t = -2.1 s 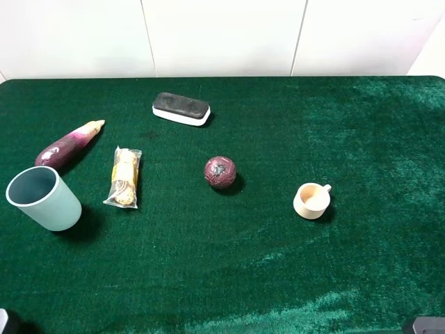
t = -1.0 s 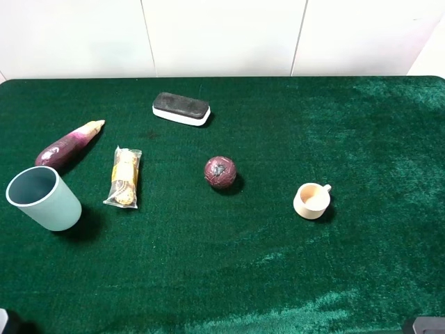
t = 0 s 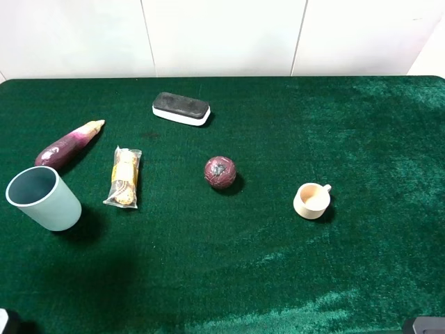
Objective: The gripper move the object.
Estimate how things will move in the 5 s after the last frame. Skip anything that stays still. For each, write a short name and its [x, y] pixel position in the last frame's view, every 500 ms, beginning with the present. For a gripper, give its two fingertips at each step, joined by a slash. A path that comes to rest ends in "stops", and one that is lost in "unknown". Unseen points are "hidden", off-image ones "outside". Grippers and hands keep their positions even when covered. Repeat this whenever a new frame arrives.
purple toy eggplant: [68, 145] [68, 145] [68, 145] [68, 145] [68, 145] [68, 145] [66, 145] [63, 145] [60, 143] [47, 123] [40, 95]
black robot gripper: outside outside [46, 135]/[0, 122] [56, 143]/[8, 132] [69, 151]/[25, 141] [73, 158]/[35, 147] [70, 159]/[42, 149] [65, 159]/[47, 148] [62, 158]/[45, 146] [51, 141]/[31, 129] [45, 112]/[23, 98]

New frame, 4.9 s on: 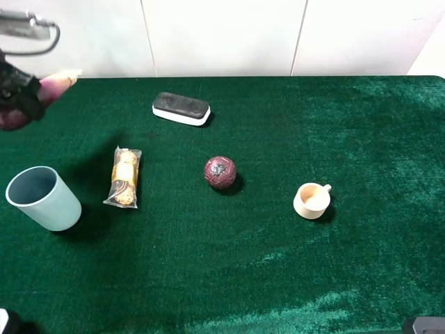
purple toy eggplant: [34, 101] [72, 69] [122, 64] [183, 66] [238, 64] [250, 73] [248, 85] [244, 96] [239, 101] [236, 106] [235, 110]
black robot gripper: [40, 118]/[17, 104] [76, 86]/[53, 73] [127, 80]/[103, 69] [188, 82]/[165, 72] [243, 80]/[221, 72] [255, 90]/[233, 83] [254, 102]/[232, 96] [252, 110]/[231, 105] [249, 114]/[227, 109] [247, 116]/[222, 113] [249, 116]/[217, 114]

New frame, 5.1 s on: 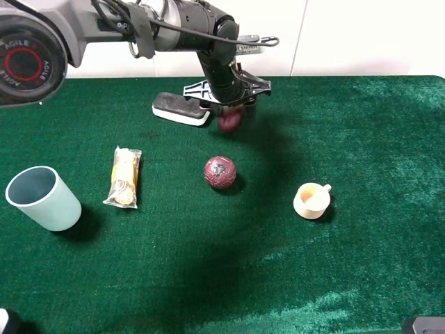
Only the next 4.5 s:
black robot gripper: [250, 116]/[216, 114] [252, 114]/[215, 113] [250, 107]/[211, 107] [242, 91]/[201, 89] [231, 77]/[184, 69] outside outside [49, 90]/[0, 83] outside outside

